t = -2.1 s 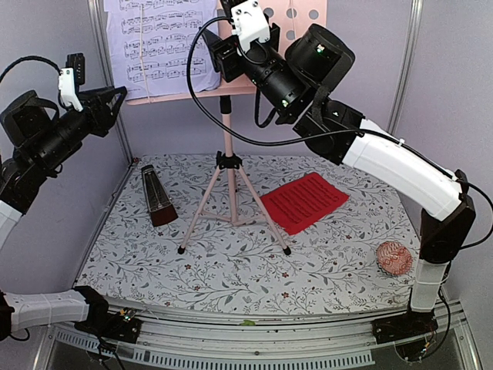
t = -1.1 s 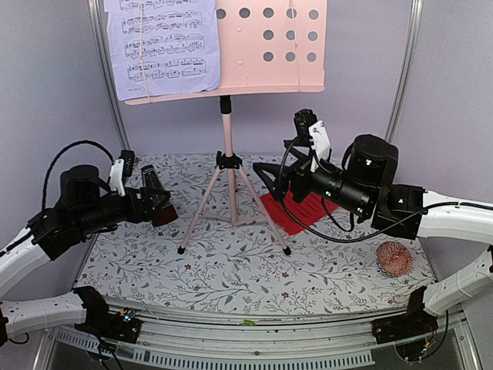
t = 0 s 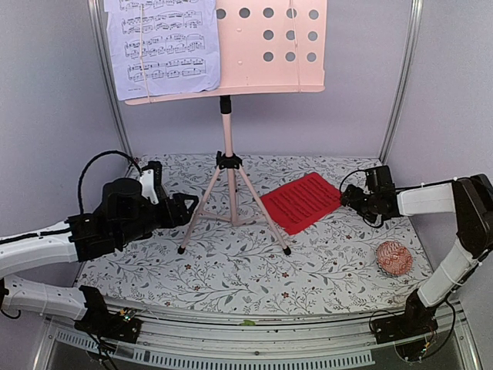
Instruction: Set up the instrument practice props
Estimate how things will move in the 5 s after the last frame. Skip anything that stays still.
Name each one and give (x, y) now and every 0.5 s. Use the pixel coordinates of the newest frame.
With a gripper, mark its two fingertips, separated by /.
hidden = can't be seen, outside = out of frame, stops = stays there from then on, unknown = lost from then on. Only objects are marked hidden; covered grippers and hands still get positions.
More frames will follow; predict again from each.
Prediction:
red sheet of music: (304, 202) (304, 202) (303, 202) (302, 200) (309, 189) (330, 185) (326, 215) (301, 213) (286, 183) (272, 153) (257, 122)
robot's left gripper: (175, 202)/(198, 200) (179, 195)/(200, 193) (181, 187)/(202, 184) (187, 182)/(209, 180) (201, 178)/(221, 179) (221, 182)/(241, 188) (237, 187)/(253, 195) (250, 199)/(263, 211) (255, 203)/(259, 211) (253, 185)/(253, 185) (231, 107)/(231, 107)
robot's right gripper: (341, 197)/(361, 210) (344, 195)/(356, 208) (338, 187)/(344, 198) (330, 193)/(330, 194) (340, 153)/(340, 153) (348, 152)/(348, 152) (329, 186)/(329, 186) (320, 176)/(320, 176) (323, 156)/(323, 155) (322, 146)/(323, 146) (315, 98)/(325, 99)

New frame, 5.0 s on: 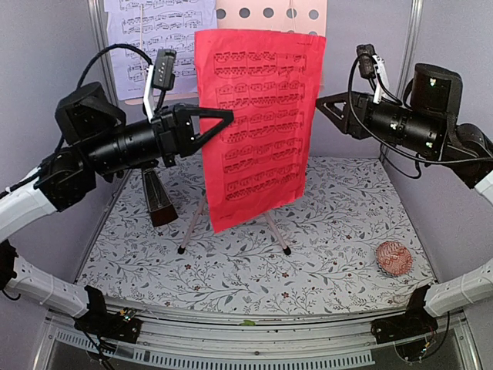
red sheet of music: (258, 125) (236, 70) (223, 44) (239, 46) (234, 41) (235, 40) (237, 40) (247, 40) (260, 40) (265, 40) (269, 40)
robot's left gripper: (233, 116)/(233, 116) (202, 26)/(202, 26) (189, 0)/(189, 0) (206, 11)/(206, 11) (201, 4)/(201, 4) (203, 5)/(203, 5) (202, 5)/(202, 5) (224, 8)/(224, 8) outside (245, 3)/(245, 3) outside
robot's right gripper: (316, 103)/(325, 103) (319, 47)/(329, 51) (317, 47)/(318, 52) (308, 43)/(308, 48) (295, 29)/(296, 34) (290, 34)/(290, 35) (292, 36)/(292, 36) (291, 37)/(291, 37) stops

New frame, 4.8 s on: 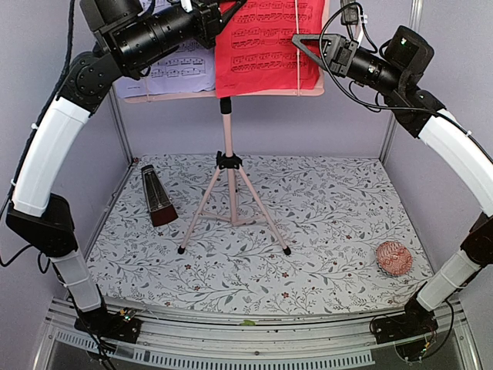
robot's left gripper: outside outside outside outside outside outside outside (184, 5)/(212, 17) (139, 64)/(156, 81) (158, 156)/(173, 170) (175, 203)/(200, 204)
robot's right gripper: (292, 40)/(292, 40) (292, 40)/(292, 40) (291, 40)/(291, 40) (290, 40)/(290, 41) (285, 47)/(286, 48) (286, 60)/(287, 60) (291, 70)/(292, 70) (307, 89)/(309, 89) (307, 136)/(313, 134) (286, 182)/(296, 180) (267, 213)/(284, 208)

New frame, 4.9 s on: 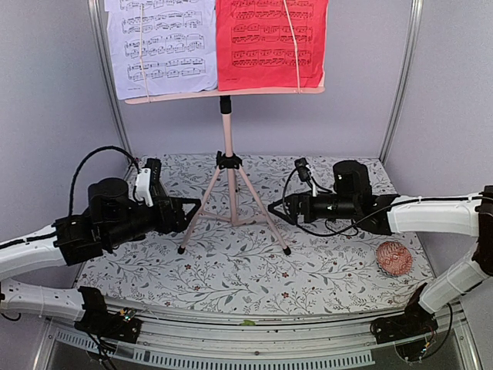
red sheet of music: (271, 39) (271, 39) (272, 37) (275, 34) (271, 29) stops
pink tripod music stand: (226, 112) (226, 112) (228, 110) (232, 101) (233, 91) stops
white sheet of music: (163, 43) (163, 43) (166, 42) (178, 37) (185, 32) stops
robot's left gripper: (175, 200)/(199, 202) (179, 222)/(205, 221) (189, 213)/(213, 211) (200, 195)/(223, 192) (206, 176)/(228, 172) (204, 168)/(227, 164) (182, 147)/(206, 141) (139, 160)/(166, 149) (133, 178)/(159, 167) (138, 185)/(161, 177) (141, 186)/(163, 179)
robot's right gripper: (268, 209)/(285, 205) (261, 231)/(280, 225) (263, 224)/(284, 220) (269, 206)/(289, 205) (268, 182)/(286, 183) (268, 177)/(287, 178) (271, 169)/(290, 169) (278, 176)/(297, 176) (294, 165)/(314, 167) (299, 164)/(320, 166) (300, 164)/(320, 167)

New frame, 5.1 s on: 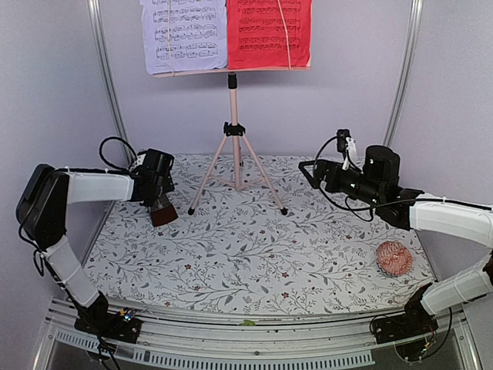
brown wooden metronome: (158, 197) (159, 200) (166, 209) (196, 211) (218, 197) (234, 178) (244, 169) (249, 167) (252, 171) (251, 172) (242, 182)
robot's left gripper: (141, 187)/(163, 180) (144, 186)/(162, 181) (152, 191)/(171, 191) (191, 193)/(209, 202) (211, 172)/(228, 186) (230, 144)/(246, 168) (242, 143)/(259, 169) (243, 139)/(261, 164) (247, 143)/(264, 167) (246, 144)/(265, 167) (231, 159)/(252, 176)
robot's right gripper: (300, 165)/(321, 167) (302, 169)/(322, 170) (290, 179)/(307, 174) (278, 191)/(296, 178) (271, 202)/(285, 186) (260, 215)/(267, 201) (265, 205)/(270, 197) (270, 194)/(275, 190) (272, 192)/(274, 190) (274, 188)/(274, 188) (269, 194)/(269, 194)

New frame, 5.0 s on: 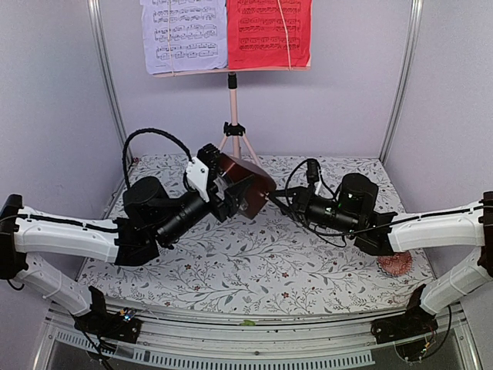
brown wooden metronome: (242, 182) (239, 175) (239, 181) (238, 159) (238, 151) (252, 151) (259, 150) (263, 154) stops
robot's left gripper: (232, 160)/(252, 177) (224, 150)/(246, 165) (229, 154)/(250, 169) (225, 124)/(247, 140) (238, 118)/(260, 142) (260, 118)/(280, 147) (266, 117)/(286, 146) (270, 123)/(289, 152) stops
robot's right gripper: (269, 195)/(269, 195) (268, 187)/(268, 187) (267, 191)/(269, 195) (279, 183)/(293, 171) (277, 182)/(297, 162) (274, 186)/(290, 170) (268, 194)/(280, 180) (271, 191)/(280, 180) (272, 189)/(279, 181) (274, 187)/(278, 181) (277, 184)/(278, 183)

